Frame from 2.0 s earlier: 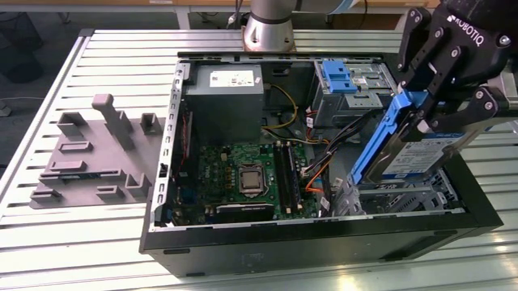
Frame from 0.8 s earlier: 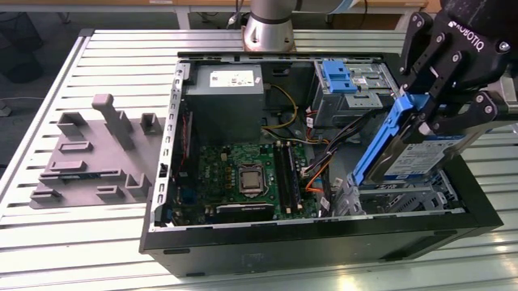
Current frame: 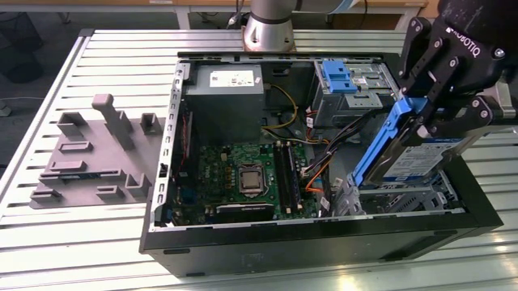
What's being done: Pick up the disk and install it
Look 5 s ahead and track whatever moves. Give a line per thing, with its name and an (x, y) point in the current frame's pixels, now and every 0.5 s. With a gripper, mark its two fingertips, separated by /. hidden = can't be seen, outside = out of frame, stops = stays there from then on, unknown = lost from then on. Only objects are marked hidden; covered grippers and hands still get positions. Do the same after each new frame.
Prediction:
hard disk in blue caddy: (417, 145) (416, 146) (415, 147) (411, 153) (389, 185) (380, 198) stops
gripper: (399, 122)/(409, 140) (398, 124)/(407, 142) (398, 125)/(407, 143) (398, 125)/(407, 143) (395, 125)/(406, 148) (392, 130)/(402, 153) (391, 141)/(395, 151) (391, 151)/(391, 151) (388, 155)/(388, 155) (385, 159)/(385, 159) (383, 161)/(383, 161)

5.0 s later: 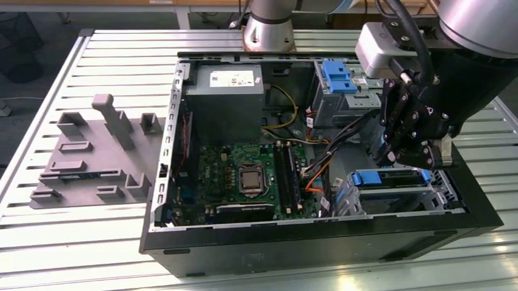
gripper: (383, 161)/(383, 161) (382, 162)/(383, 162) (380, 165)/(381, 165) (380, 165)/(381, 165) (380, 165)/(381, 165) (381, 165)/(382, 165) (390, 164)/(390, 165) (399, 164)/(399, 164) (400, 163)/(400, 164) (406, 162)/(406, 162) (407, 155)/(407, 155)

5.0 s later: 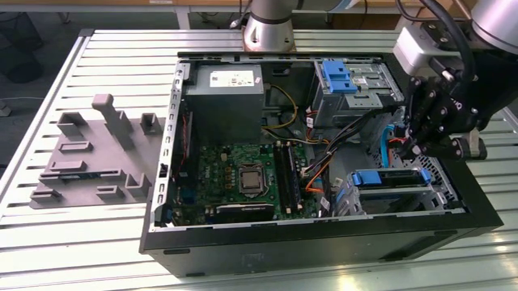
gripper: (407, 155)/(407, 155) (405, 149)/(406, 149) (405, 145)/(406, 145) (407, 144)/(407, 145) (408, 144)/(408, 145) (409, 144)/(409, 144) (409, 143)/(409, 143) stops

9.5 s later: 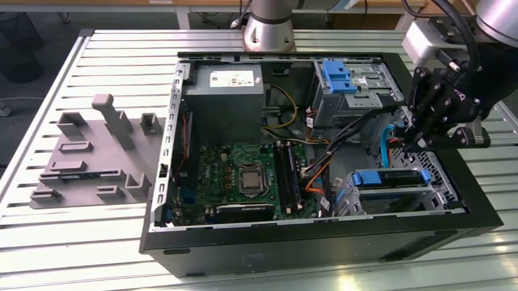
gripper: (409, 142)/(412, 150) (409, 144)/(411, 148) (409, 145)/(411, 149) (409, 150)/(410, 153) (407, 154)/(409, 158) (407, 158)/(409, 161) (407, 158)/(409, 162) (407, 160)/(409, 164) (406, 162)/(408, 165) stops

